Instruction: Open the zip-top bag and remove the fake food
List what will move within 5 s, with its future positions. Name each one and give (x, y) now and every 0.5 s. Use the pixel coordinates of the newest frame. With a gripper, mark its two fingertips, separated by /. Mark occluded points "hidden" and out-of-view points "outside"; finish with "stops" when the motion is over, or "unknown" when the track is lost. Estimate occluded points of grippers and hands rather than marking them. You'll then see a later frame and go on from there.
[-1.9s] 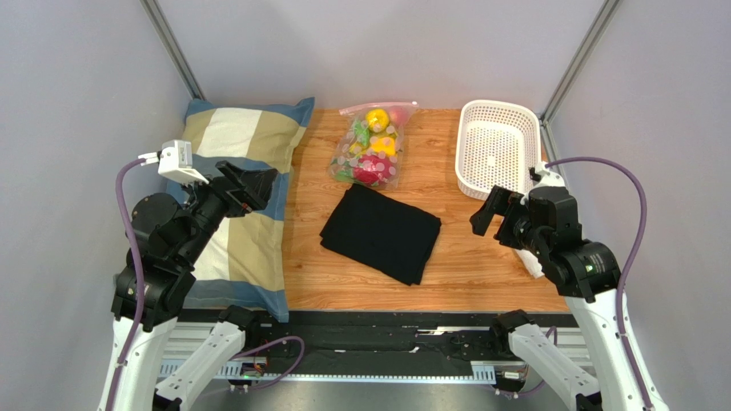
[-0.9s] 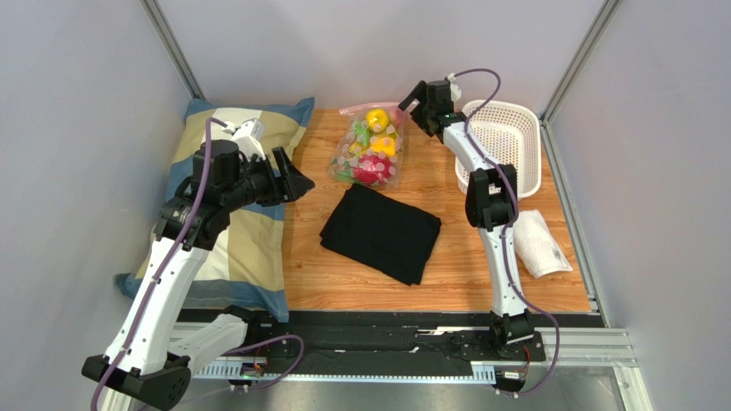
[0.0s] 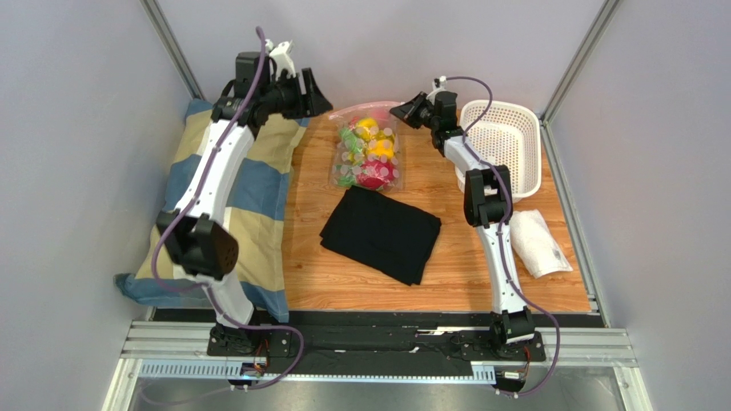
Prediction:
pink fake peach: (386, 118) (373, 117) (363, 120) (357, 118) (356, 118) (354, 119) (349, 122) stops
red fake apple: (355, 121) (350, 125) (344, 127) (340, 130) stops
robot's left gripper: (314, 109)/(332, 107) (344, 96)/(358, 99) (363, 95)/(373, 103) (365, 94)/(368, 98) (368, 98)/(368, 98) (366, 97)/(370, 101) (369, 77)/(373, 81) (366, 83)/(371, 87) (368, 86)/(370, 88) (370, 89)/(371, 90) (363, 90)/(363, 90)
robot's right gripper: (391, 111)/(391, 111) (382, 112)/(382, 112) (375, 117)/(375, 117) (373, 101)/(373, 101) (376, 102)/(377, 100) (376, 99)/(376, 99) stops

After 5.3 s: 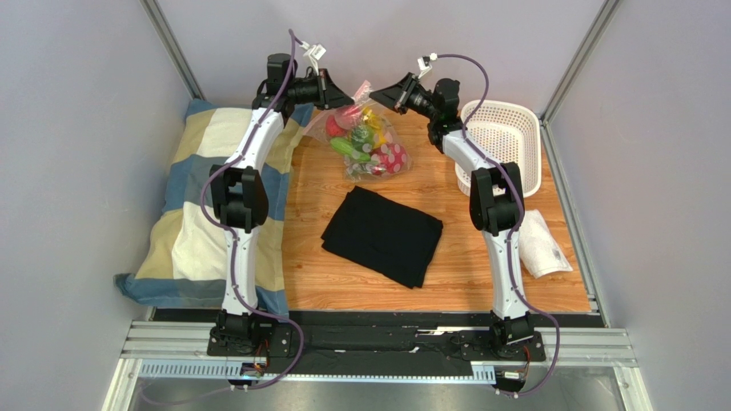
clear zip-top bag: (362, 137) (369, 137) (384, 144) (393, 153) (395, 157) (396, 160) (394, 160) (389, 159) (385, 158) (378, 147) (372, 131)
pink fake peach: (349, 119) (366, 126) (382, 129) (387, 133) (385, 137) (381, 141) (372, 144) (363, 144) (355, 143) (361, 123) (387, 115)
red fake apple: (336, 127) (344, 130) (364, 144) (379, 155) (381, 159) (384, 165) (384, 167) (380, 166) (376, 167) (378, 156) (381, 139)
yellow fake bananas: (371, 131) (376, 142) (383, 161) (386, 170) (386, 173) (385, 176) (386, 178) (384, 179) (380, 178) (371, 166) (356, 143)
robot's left gripper: (351, 101)/(351, 101) (328, 122)/(328, 122) (351, 140)/(351, 140) (388, 146)/(388, 146) (390, 149)/(390, 149) (389, 149)/(389, 149) (374, 153)/(381, 150) (347, 152)/(356, 141) (342, 159)/(348, 150) (347, 125)/(347, 125) (375, 95)/(375, 95)
robot's right gripper: (373, 93)/(373, 93) (392, 89)/(392, 89) (396, 85)/(402, 97) (397, 107)/(416, 118) (380, 123)/(391, 126) (376, 134)/(385, 135) (377, 137)/(377, 137) (373, 135)/(373, 135) (371, 135)/(371, 135) (372, 120)/(372, 120) (403, 119)/(409, 121)

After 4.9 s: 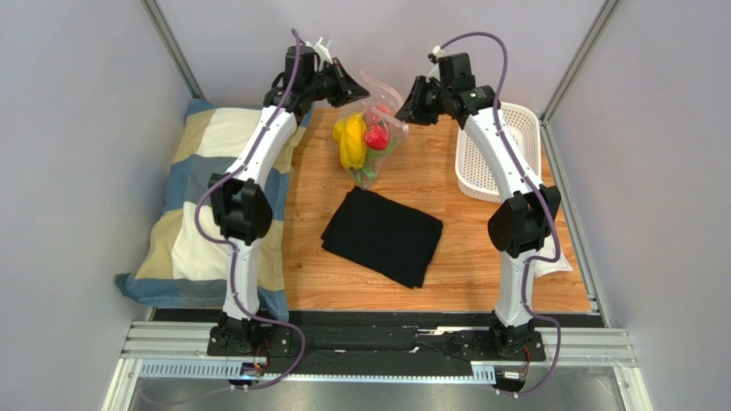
clear zip-top bag: (368, 130) (381, 133) (382, 137) (383, 143) (386, 148) (387, 150) (387, 153) stops
pink fake peach: (383, 113) (400, 121) (405, 126) (407, 134) (412, 139) (413, 140) (415, 144) (417, 149) stops
red fake apple: (377, 136) (392, 145) (395, 147) (398, 152) (403, 158) (405, 159) (405, 164) (404, 170) stops
yellow fake bananas: (353, 142) (365, 146) (368, 147) (372, 149) (376, 153) (377, 155) (376, 158) stops
robot's left gripper: (369, 94)/(369, 94) (396, 103)/(396, 103) (403, 107)/(403, 107) (404, 115)/(404, 115) (410, 119)/(410, 119) (413, 121)/(413, 121) (420, 137)/(420, 137) (412, 136)/(412, 136) stops
robot's right gripper: (397, 118)/(401, 119) (418, 119)/(431, 123) (403, 121)/(408, 124) (395, 129)/(411, 142) (404, 130)/(420, 147) (404, 132)/(422, 150) (406, 143)/(412, 148) (408, 144)/(409, 145) (402, 157)/(408, 161) (396, 149)/(409, 163) (403, 154)/(404, 157)

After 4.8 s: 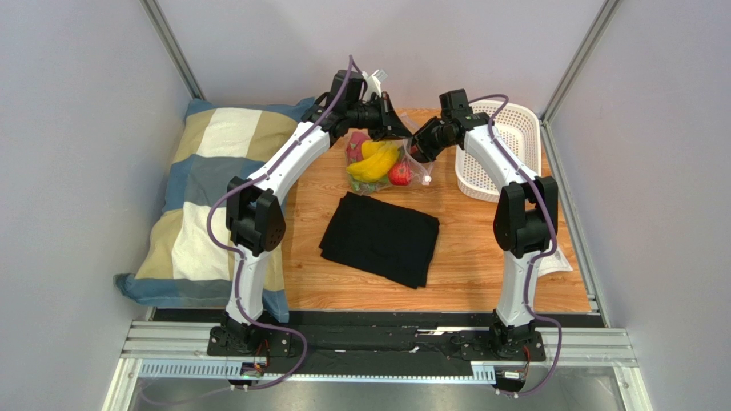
pink fake peach: (416, 152) (416, 152) (413, 152) (414, 151) (416, 154) (417, 158) (418, 157) (428, 139) (490, 153) (504, 165) (475, 153)
robot's left gripper: (413, 136)/(413, 136) (412, 137)/(412, 137) (402, 138)/(402, 138) (402, 138)/(402, 138) (411, 144)/(411, 144) (417, 151)/(417, 151) (412, 149)/(412, 149) (399, 125)/(399, 125) (401, 118)/(401, 118) stops
robot's right gripper: (400, 150)/(405, 158) (404, 157)/(404, 157) (408, 139)/(408, 139) (403, 144)/(410, 154) (399, 148)/(417, 168) (403, 156)/(418, 173) (403, 155)/(415, 168) (411, 130)/(427, 142) (500, 139)/(517, 150) (487, 143)/(508, 153) (400, 135)/(408, 137)

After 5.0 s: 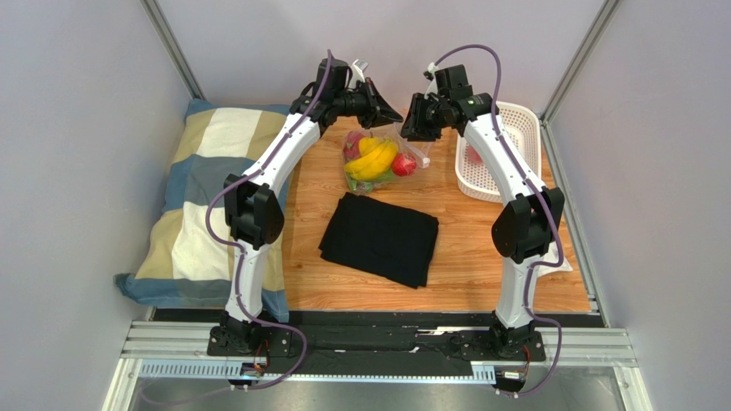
red fake apple: (404, 164) (404, 168) (403, 176) (401, 172) (451, 142) (499, 166) (505, 185) (505, 186) hidden hidden hidden
robot's left gripper: (403, 119)/(403, 119) (406, 120)/(406, 120) (408, 126)/(408, 126) (409, 129)/(409, 129) (406, 131)/(406, 131) stops
robot's right gripper: (400, 136)/(408, 138) (397, 147)/(416, 152) (396, 169)/(415, 173) (396, 173)/(409, 176) (430, 123)/(442, 132) (498, 156)/(510, 167) (490, 167)/(512, 183) (415, 152)/(422, 156) (393, 158)/(403, 166) (383, 159)/(399, 174) (382, 164)/(391, 173)

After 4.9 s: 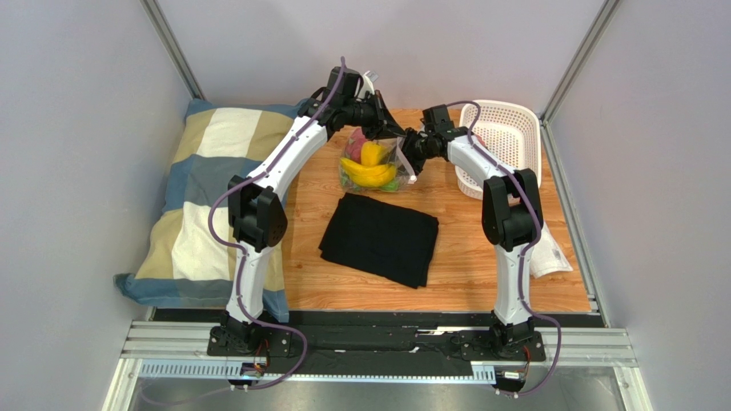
yellow fake bananas: (369, 172) (368, 169) (369, 166) (376, 166) (389, 153) (435, 134) (491, 156) (496, 166) (496, 160) stops
robot's left gripper: (406, 134)/(406, 134) (404, 131)/(404, 131) (399, 126)/(399, 126) (390, 122)/(390, 122) (382, 121)/(382, 121) (379, 124)/(379, 124) (378, 125)/(378, 125) (381, 125)/(381, 125) (383, 123)/(383, 123) (385, 120)/(385, 120) (390, 119)/(390, 119)
robot's right gripper: (382, 165)/(391, 174) (382, 160)/(392, 168) (382, 158)/(392, 160) (389, 151)/(398, 148) (401, 156)/(410, 155) (436, 125)/(449, 126) (512, 141)/(525, 148) (504, 150)/(531, 168) (396, 139)/(396, 139) (372, 156)/(373, 156) (374, 161)/(379, 162)

